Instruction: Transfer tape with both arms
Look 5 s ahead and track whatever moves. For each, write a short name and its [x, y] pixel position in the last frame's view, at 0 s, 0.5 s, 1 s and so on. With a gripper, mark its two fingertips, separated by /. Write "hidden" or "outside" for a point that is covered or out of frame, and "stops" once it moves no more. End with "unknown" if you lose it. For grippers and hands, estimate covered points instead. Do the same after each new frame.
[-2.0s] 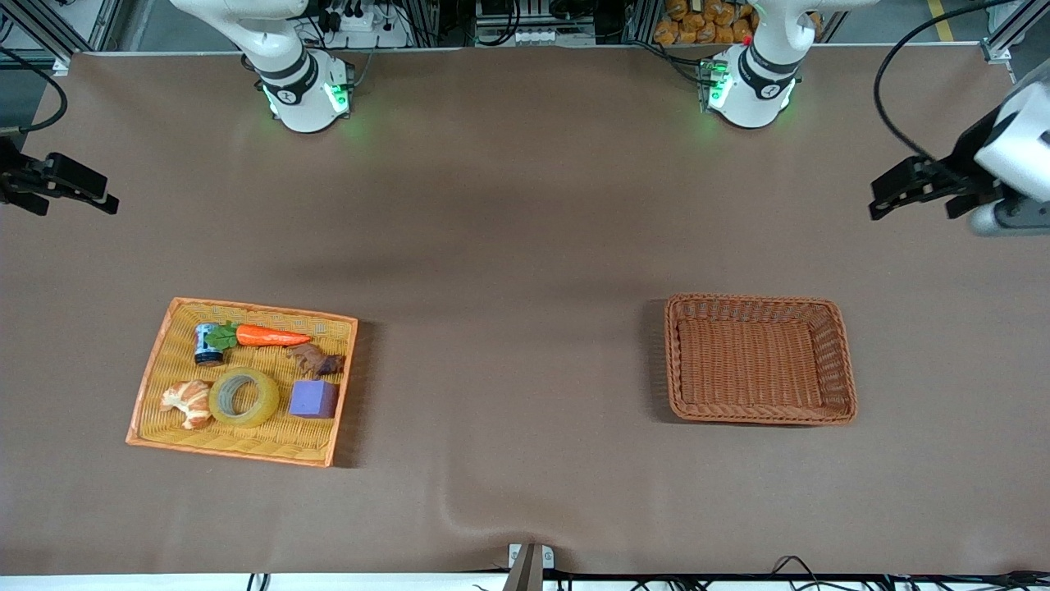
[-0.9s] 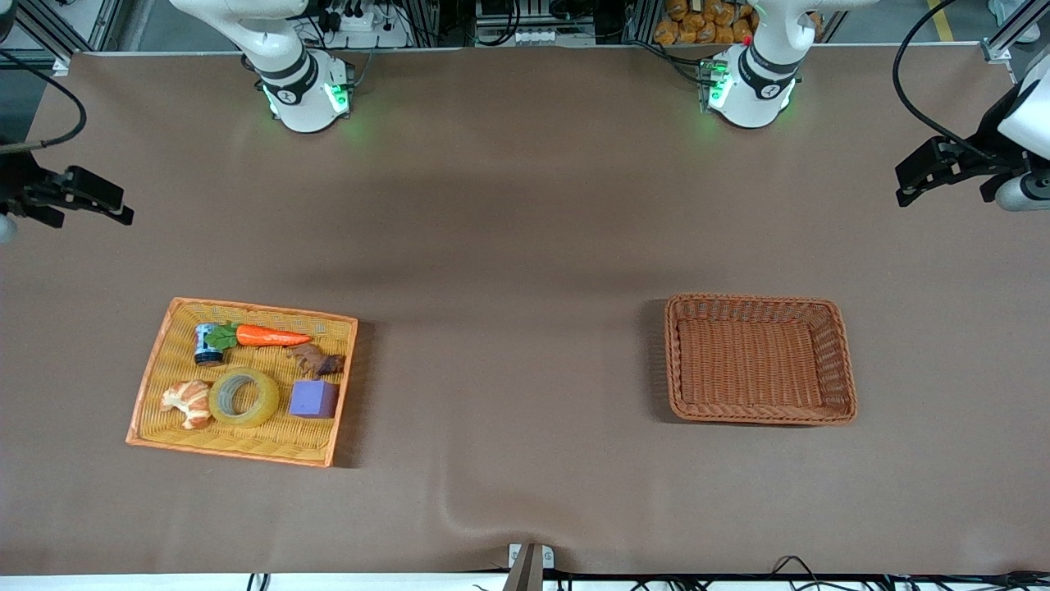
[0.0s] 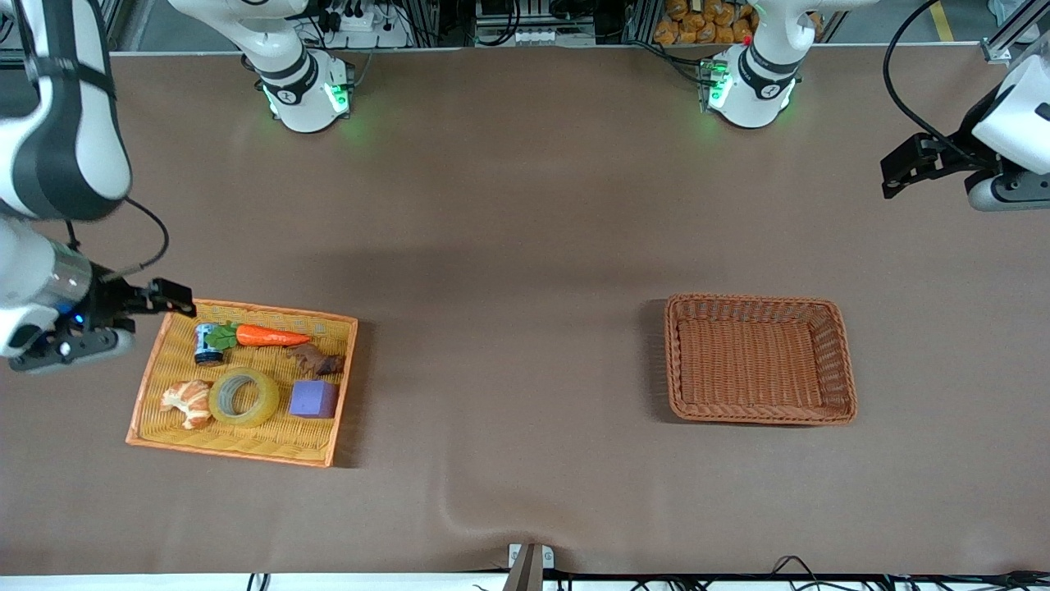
yellow tape roll: [244, 397] [244, 397] [244, 397] [244, 397] [244, 397] [234, 393] [224, 389] [280, 374] [425, 338] [520, 306] [539, 301]
robot's left gripper: [888, 193]/[964, 189] [879, 184]/[954, 182] [866, 181]/[940, 181] [858, 177]/[930, 178] [850, 174]/[920, 177] [849, 175]/[920, 177] [861, 177]/[932, 177] [860, 184]/[929, 183] [860, 185]/[929, 184] [859, 196]/[928, 195] [810, 269]/[872, 269]
robot's right gripper: [135, 326]/[191, 312] [162, 370]/[212, 354] [189, 402]/[234, 395] [195, 396]/[240, 397] [211, 389]/[240, 390] [218, 390]/[228, 390] [191, 394]/[202, 394] [248, 376]/[260, 375] [397, 342]/[408, 339] [489, 306]/[500, 305] [511, 297]/[521, 297]

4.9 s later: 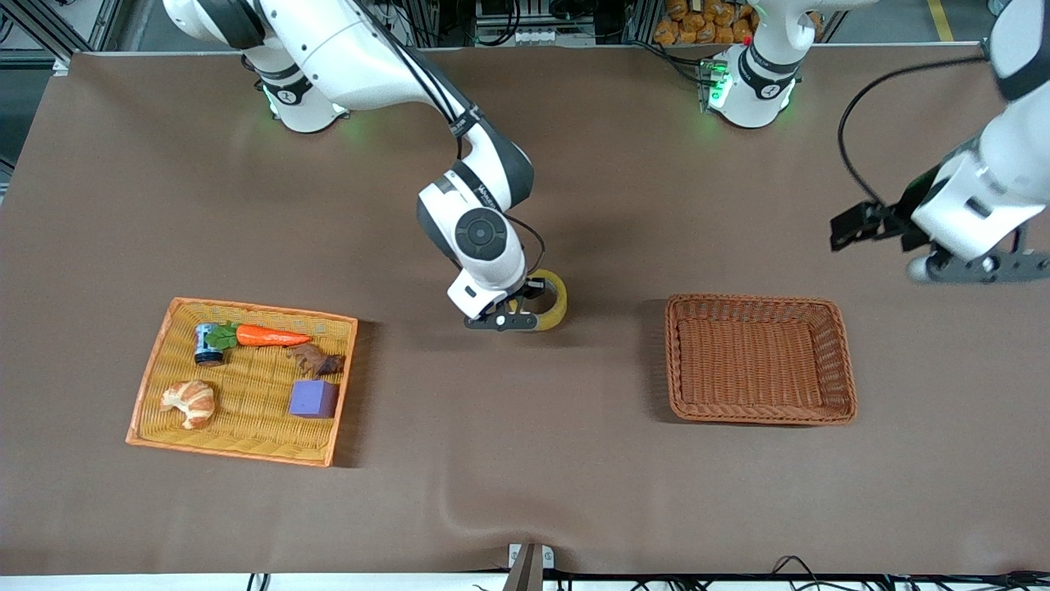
yellow tape roll: [538, 300] [541, 302] [541, 302] [541, 302] [558, 307] [630, 328] [701, 349] [747, 357] [758, 366] stops
robot's left gripper: [833, 248]/[898, 247] [707, 308]/[763, 310] [595, 321]/[643, 321] [539, 305]/[583, 309] [539, 300]/[577, 304] [557, 309]/[567, 310] [689, 349]/[701, 348] [769, 349]/[780, 347] [780, 369]/[797, 365] [844, 374]/[900, 363] [888, 278]/[957, 268]
robot's right gripper: [509, 297]/[519, 297] [508, 297]/[532, 298] [392, 324]/[440, 330] [254, 333]/[305, 330] [148, 298]/[205, 290] [101, 254]/[164, 246] [68, 219]/[132, 217] [63, 211]/[131, 209] [59, 209]/[128, 207] stops

